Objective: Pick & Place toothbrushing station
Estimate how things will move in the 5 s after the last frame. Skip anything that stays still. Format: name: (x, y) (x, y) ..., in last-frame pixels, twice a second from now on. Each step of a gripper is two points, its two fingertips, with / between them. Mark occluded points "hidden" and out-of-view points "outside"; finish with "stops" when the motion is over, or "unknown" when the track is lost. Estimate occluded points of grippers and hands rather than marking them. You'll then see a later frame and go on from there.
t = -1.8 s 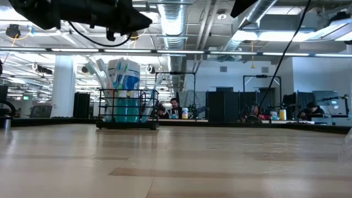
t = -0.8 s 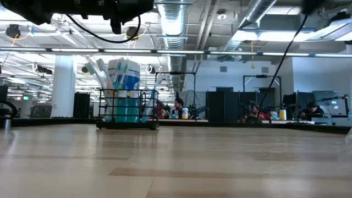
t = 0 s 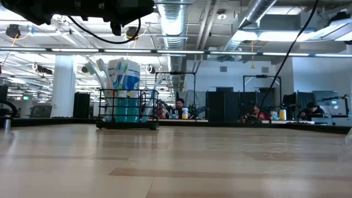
wrapped purple toothbrush: (348, 146) (348, 146) (347, 146) (342, 144) (337, 143) stops

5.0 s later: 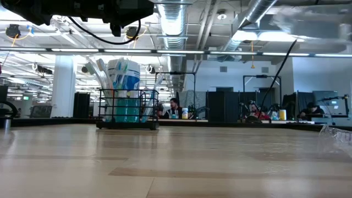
wrapped blue toothbrush: (319, 25) (289, 25) (268, 21) (247, 16) (227, 12) (207, 7) (195, 4) hidden hidden hidden (157, 15)
robot's left gripper: (153, 11)/(154, 6) (153, 11)/(154, 6) (153, 11)/(154, 6) (154, 5)/(153, 0) (154, 5)/(153, 0) (154, 1)/outside (154, 1)/outside (154, 2)/outside (154, 2)/outside (154, 2)/outside outside
robot's right gripper: outside (242, 13)/(243, 13) outside outside outside outside outside outside outside outside outside

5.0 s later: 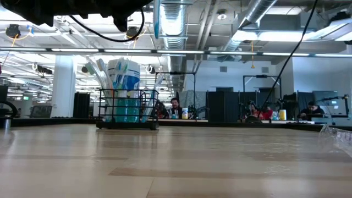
wrapped blue toothbrush: (157, 15) (155, 17) (153, 18) (153, 18) (154, 19) (155, 21) (152, 24) (146, 29) (146, 36) (152, 51) (155, 63)
robot's left gripper: outside outside outside outside outside outside outside (152, 15)/(153, 15) (152, 28)/(152, 28) (158, 42)/(159, 42) (161, 54)/(161, 54)

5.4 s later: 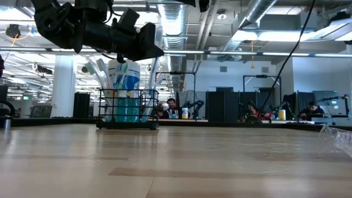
wrapped blue toothbrush: (155, 63) (156, 61) (156, 62) (155, 69) (155, 88) stops
robot's left gripper: (161, 53)/(163, 53) (161, 53)/(164, 52) (161, 53)/(163, 52) (161, 55)/(164, 54) (160, 54)/(165, 52) (155, 34)/(160, 31) (155, 22)/(158, 18) (154, 17)/(157, 12) (155, 17)/(157, 11) (155, 17)/(157, 11) (154, 20)/(156, 14)
robot's right gripper: outside outside outside outside outside outside outside (256, 38)/(254, 50) (342, 85)/(333, 96) outside/(346, 105) outside

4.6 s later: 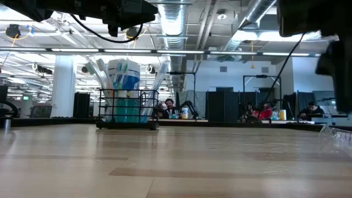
wrapped purple toothbrush: (338, 141) (338, 143) (338, 143) (331, 139) (301, 119) (282, 89) (261, 62) (225, 52) (191, 45) (175, 45) (160, 45)
wrapped green toothbrush: hidden hidden hidden hidden (340, 152) (338, 158) (335, 163) stops
robot's right gripper: outside/(350, 111) outside outside outside (287, 116)/(287, 116) (245, 83)/(245, 83) (222, 33)/(222, 33) (200, 26)/(200, 26) (175, 22)/(175, 22) (165, 15)/(165, 15) (160, 15)/(160, 15)

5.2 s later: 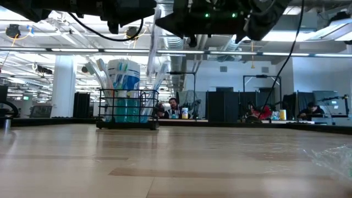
wrapped purple toothbrush: (153, 45) (151, 56) (148, 67) (148, 71) (148, 77) (148, 83) (149, 86) (152, 87) stops
robot's right gripper: (156, 23)/(156, 23) (157, 30)/(157, 30) (154, 37)/(154, 37) (150, 47)/(150, 47) (150, 54)/(150, 54) (150, 61)/(150, 61) (150, 68)/(150, 68) (148, 67)/(150, 69) (148, 64)/(152, 68) (163, 44)/(165, 49) (194, 46)/(195, 52)

